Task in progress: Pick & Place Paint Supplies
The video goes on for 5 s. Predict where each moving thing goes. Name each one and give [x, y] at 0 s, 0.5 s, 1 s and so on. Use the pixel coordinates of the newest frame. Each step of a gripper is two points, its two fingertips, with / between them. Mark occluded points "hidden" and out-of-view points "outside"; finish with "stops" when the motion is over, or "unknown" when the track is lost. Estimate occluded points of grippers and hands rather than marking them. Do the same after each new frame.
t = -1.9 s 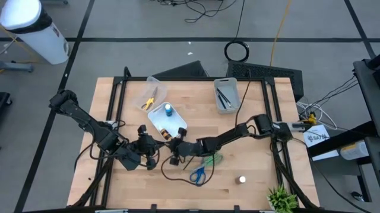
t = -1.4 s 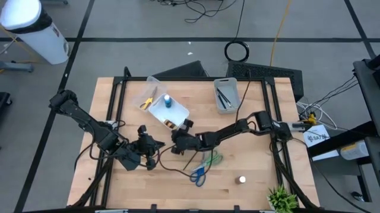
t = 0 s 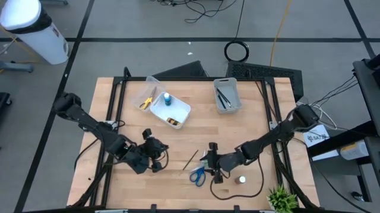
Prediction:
blue scissors: [199, 172] [199, 172] hidden [196, 164] [194, 165] [193, 180] [197, 188] [195, 185] [194, 181] [188, 179] hidden
green scissors: [209, 162] [209, 160] hidden [222, 172] stops
robot's left gripper: [169, 146]/[170, 148] [171, 147]/[171, 149] [171, 147]/[171, 149] [171, 147]/[171, 149] [172, 147]/[172, 149] [182, 162]/[182, 163] [187, 168]/[184, 178] [198, 170]/[193, 184] [199, 172]/[195, 180] [193, 179]/[192, 180] [160, 115]/[161, 116]
robot's right gripper: [200, 169]/[199, 160] [193, 174]/[192, 166] [195, 166]/[195, 164] [189, 163]/[189, 163] [184, 162]/[184, 162] [185, 182]/[185, 182] [191, 192]/[191, 192] [189, 188]/[188, 187] [187, 184]/[187, 184] [193, 184]/[190, 181] [213, 171]/[209, 164]

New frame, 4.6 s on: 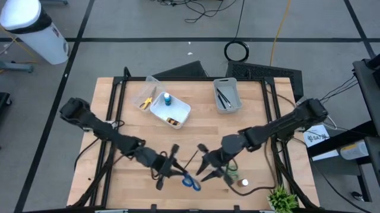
blue scissors: [186, 178] hidden hidden hidden hidden [150, 95] [150, 95] [150, 95] hidden hidden hidden
red paint bottle: hidden [148, 152] [148, 152] [148, 152] [148, 152] [149, 151] [152, 146] [156, 142] [157, 96] hidden hidden
robot's left gripper: [189, 175]/[189, 176] [150, 103]/[151, 103] [149, 91]/[150, 92] [143, 95]/[147, 96] [142, 104]/[150, 109] [144, 142]/[149, 149] [144, 146]/[150, 153] [150, 141]/[152, 144] [151, 95]/[154, 98] [159, 99]/[162, 102] [156, 104]/[159, 107]
robot's right gripper: [199, 182]/[195, 177] [212, 164]/[209, 157] [210, 148]/[208, 141] [210, 148]/[208, 142] [210, 148]/[208, 142] [210, 149]/[208, 143] [210, 149]/[208, 143] [210, 149]/[208, 143] [209, 118]/[209, 112] [211, 103]/[211, 98] [211, 101]/[212, 96]

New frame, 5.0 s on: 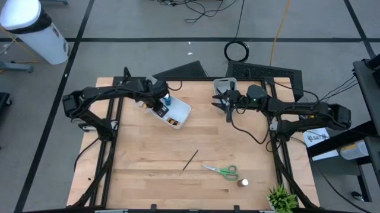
brown paint bottle: [243, 183] [243, 183] [243, 183] [243, 183] [243, 183] [243, 183] [240, 178] [230, 163] [208, 136] [204, 133] [204, 133]
robot's left gripper: [156, 104]/[159, 107] [154, 103]/[161, 109] [165, 94]/[172, 107] [172, 109]/[176, 122] [174, 109]/[177, 120] [174, 109]/[177, 120] [174, 109]/[177, 120] [177, 108]/[180, 119] [204, 122]/[204, 137] [206, 124]/[206, 134] [207, 128]/[207, 134]
robot's right gripper: [211, 101]/[212, 96] [211, 102]/[212, 97] [217, 148]/[211, 136] [242, 173]/[239, 161] [250, 181]/[247, 172] [248, 187]/[242, 178] [240, 185]/[235, 176] [230, 169]/[229, 165] [204, 137]/[204, 134] [201, 134]/[201, 131] [201, 134]/[201, 131]

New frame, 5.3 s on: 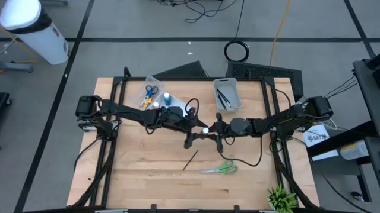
brown paint bottle: [204, 133] [195, 124] [186, 115] [178, 107] [179, 109] stops
robot's left gripper: [208, 126]/[208, 135] [210, 129]/[210, 134] [198, 111]/[199, 117] [179, 100]/[181, 104] [183, 104]/[185, 108] [182, 104]/[186, 111] [181, 115]/[184, 129] [185, 166]/[185, 177] [181, 174]/[181, 180] [174, 166]/[174, 166] [178, 159]/[178, 160]
robot's right gripper: [201, 134]/[201, 131] [202, 135]/[202, 132] [203, 138]/[203, 130] [203, 139]/[203, 128] [202, 137]/[203, 127] [202, 137]/[203, 128] [203, 138]/[203, 128] [202, 138]/[203, 129] [204, 150]/[203, 139] stops

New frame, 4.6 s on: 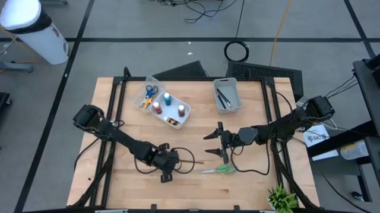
robot's left gripper: [175, 165]/[175, 166] [178, 159]/[178, 159] [175, 158]/[175, 159] [174, 157]/[174, 157] [174, 157]/[174, 157] [172, 157]/[172, 157] [173, 157]/[173, 157] [174, 157]/[174, 157] [178, 156]/[178, 156] [178, 159]/[178, 159] [179, 160]/[179, 161]
robot's right gripper: [204, 150]/[203, 139] [204, 150]/[203, 139] [204, 150]/[203, 139] [205, 152]/[204, 141] [200, 161]/[199, 150] [201, 156]/[201, 148] [205, 154]/[205, 154] [198, 156]/[198, 156] [196, 158]/[196, 158] stops

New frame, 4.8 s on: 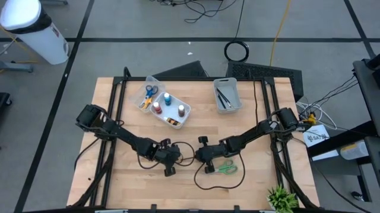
robot's right gripper: [196, 158]/[196, 158] [194, 159]/[194, 156] [192, 162]/[191, 155] [192, 164]/[191, 156] [192, 164]/[191, 156] [192, 164]/[191, 156] [193, 164]/[191, 156] [195, 163]/[194, 155] [207, 156]/[208, 150] [204, 162]/[206, 156] [205, 169]/[206, 163]

